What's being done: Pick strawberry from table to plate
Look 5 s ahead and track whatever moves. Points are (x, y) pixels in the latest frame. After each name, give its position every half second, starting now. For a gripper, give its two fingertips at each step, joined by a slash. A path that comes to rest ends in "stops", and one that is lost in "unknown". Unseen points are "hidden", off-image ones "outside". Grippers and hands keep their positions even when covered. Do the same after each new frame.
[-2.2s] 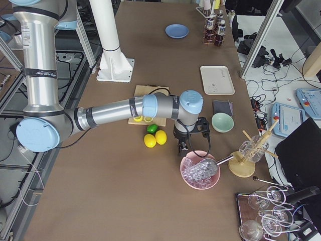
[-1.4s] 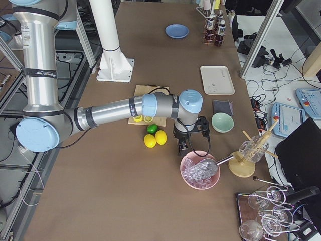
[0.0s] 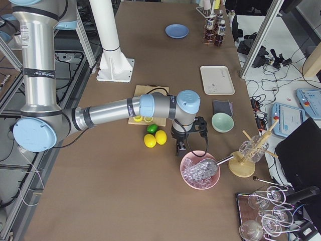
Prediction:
robot's left gripper: outside outside outside outside/(177, 3) (179, 11)/(178, 14) (178, 18)/(177, 21) (179, 21)/(178, 24) (178, 23)/(177, 26) (177, 24)/(177, 26) stops
robot's right gripper: (174, 138)/(178, 155) (174, 139)/(177, 155) (174, 138)/(177, 155) (174, 138)/(177, 154) (174, 136)/(177, 153) (174, 136)/(178, 152) (173, 136)/(177, 152) (172, 135)/(177, 150) stops

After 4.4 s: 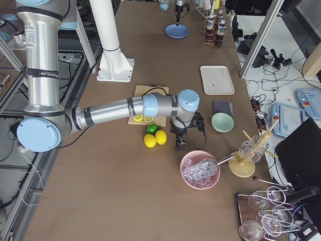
blue plate: (177, 31) (177, 31) (178, 32) (178, 38) (177, 50) (176, 62) (175, 66) (174, 70) stops
robot's left gripper: (177, 25)/(177, 27) (177, 26)/(177, 26) (178, 26)/(178, 26) (180, 27)/(180, 27) (178, 44)/(178, 44) (174, 56)/(174, 56) (173, 60)/(173, 61) (173, 58)/(174, 60) (175, 50)/(176, 53) (175, 38)/(176, 40) (175, 30)/(175, 33)
robot's right gripper: (172, 133)/(177, 149) (172, 133)/(177, 148) (172, 132)/(177, 147) (173, 132)/(177, 147) (173, 132)/(177, 147) (174, 131)/(179, 146) (174, 129)/(180, 144) (175, 124)/(181, 138) (184, 101)/(189, 114) (193, 98)/(196, 108) (191, 102)/(194, 112)

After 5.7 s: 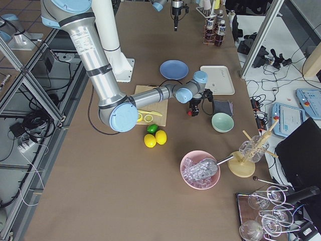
red strawberry: (190, 113) (188, 98) (187, 83) (182, 74) (175, 70) (172, 70) stops
robot's left gripper: (175, 29)/(175, 32) (175, 29)/(175, 32) (176, 28)/(175, 31) (177, 19)/(176, 21) (176, 13)/(174, 15) (176, 12)/(174, 15) (176, 12)/(174, 15) (175, 12)/(174, 14) (175, 9)/(174, 11) (175, 7)/(173, 9) (176, 2)/(175, 5)
robot's right gripper: (190, 108)/(193, 116) (192, 109)/(193, 112) (193, 87)/(194, 89) (181, 67)/(182, 70) (177, 69)/(177, 71) (174, 70)/(174, 72) (175, 68)/(175, 73) (178, 61)/(177, 70) (182, 72)/(183, 83) (181, 107)/(186, 120) (180, 139)/(186, 155)

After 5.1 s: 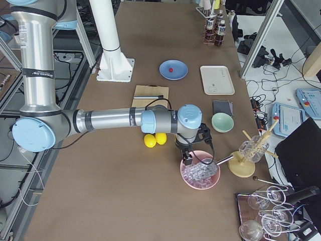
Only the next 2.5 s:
robot's left gripper: outside/(175, 2) outside outside outside outside outside
robot's right gripper: (179, 144)/(185, 161) (176, 152)/(182, 169) (176, 156)/(181, 173) (176, 154)/(181, 172) (175, 153)/(181, 171) (177, 152)/(182, 169)

